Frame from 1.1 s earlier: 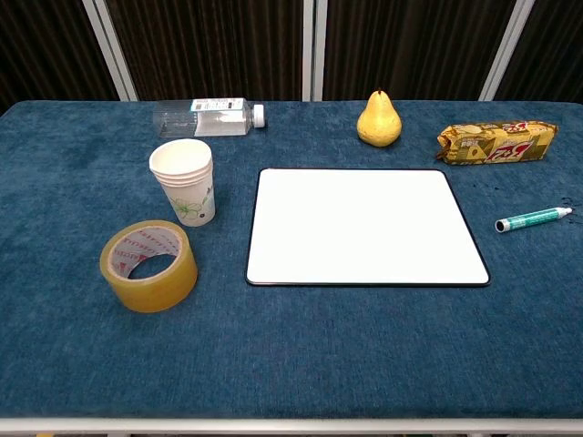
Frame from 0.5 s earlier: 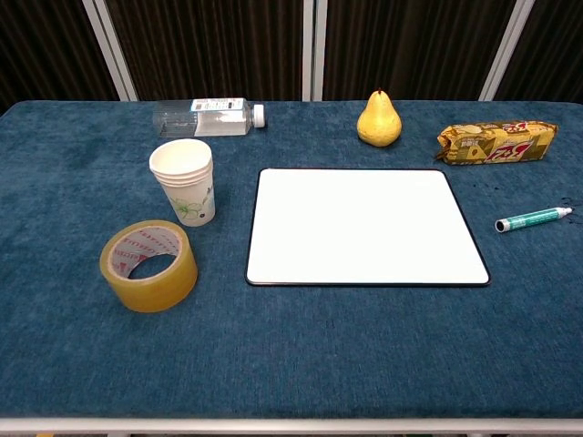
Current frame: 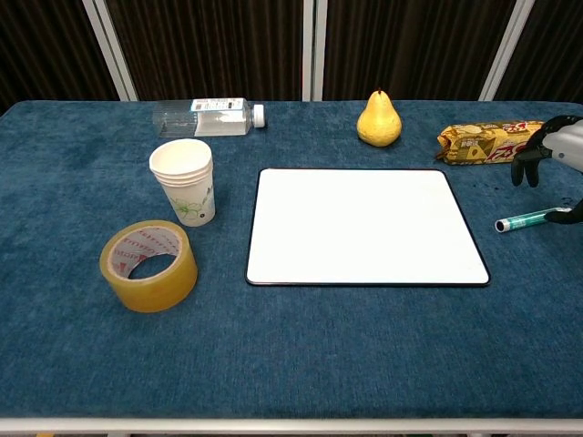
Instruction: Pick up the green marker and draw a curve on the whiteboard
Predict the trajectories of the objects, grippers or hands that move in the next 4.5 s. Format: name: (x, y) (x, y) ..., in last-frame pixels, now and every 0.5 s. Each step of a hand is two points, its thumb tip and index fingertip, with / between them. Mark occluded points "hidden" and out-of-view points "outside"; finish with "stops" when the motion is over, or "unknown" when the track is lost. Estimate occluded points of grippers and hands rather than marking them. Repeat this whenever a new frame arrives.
green marker: (534, 219) (532, 218) (533, 217) (489, 192) (372, 178) (323, 180) (328, 194) (414, 163) (491, 179) (521, 209)
robot hand: (547, 217)/(516, 183) (517, 231)/(501, 211) (518, 230)/(506, 214) (475, 199)/(465, 183) (365, 165)/(369, 149) (317, 163)/(325, 147) (320, 178)/(326, 163) (409, 147)/(417, 128) (475, 186)/(467, 169) (518, 204)/(476, 178)

